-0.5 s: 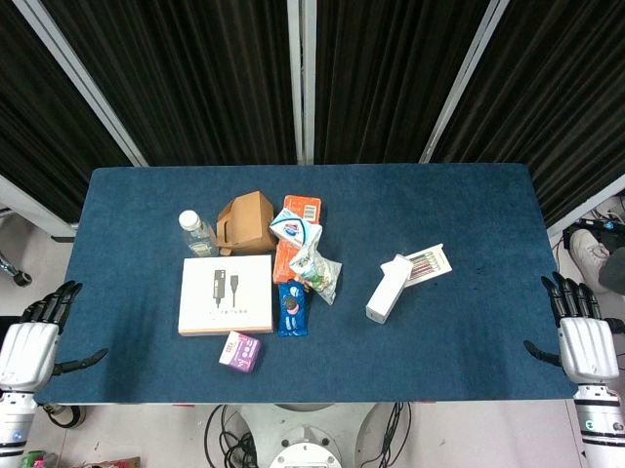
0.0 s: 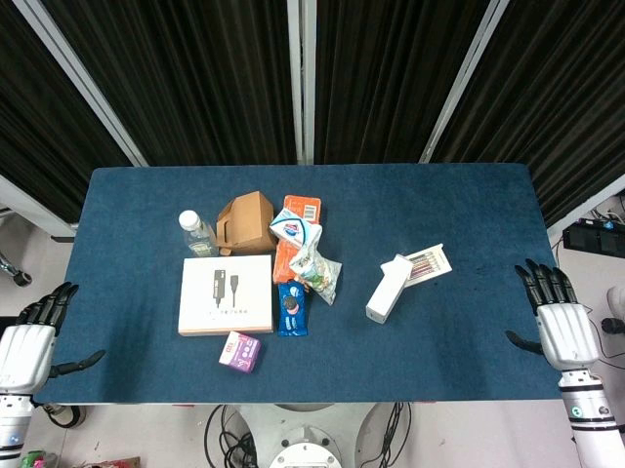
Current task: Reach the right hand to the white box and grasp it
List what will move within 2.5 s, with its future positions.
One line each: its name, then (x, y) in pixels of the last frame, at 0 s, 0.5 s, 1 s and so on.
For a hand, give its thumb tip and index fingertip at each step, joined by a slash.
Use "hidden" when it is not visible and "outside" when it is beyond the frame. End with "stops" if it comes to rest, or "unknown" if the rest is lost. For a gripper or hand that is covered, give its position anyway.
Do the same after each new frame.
small white rectangular box: (389, 289) (389, 289) (389, 289) (389, 291) (390, 292) (384, 254)
left robot hand: (104, 352)/(78, 286) (100, 355)/(71, 290) (97, 355)/(67, 290) stops
right robot hand: (507, 332)/(517, 266) (433, 318)/(399, 260) (395, 303)/(357, 263) (392, 307)/(370, 278) (375, 300)/(382, 267) (370, 262)/(384, 225)

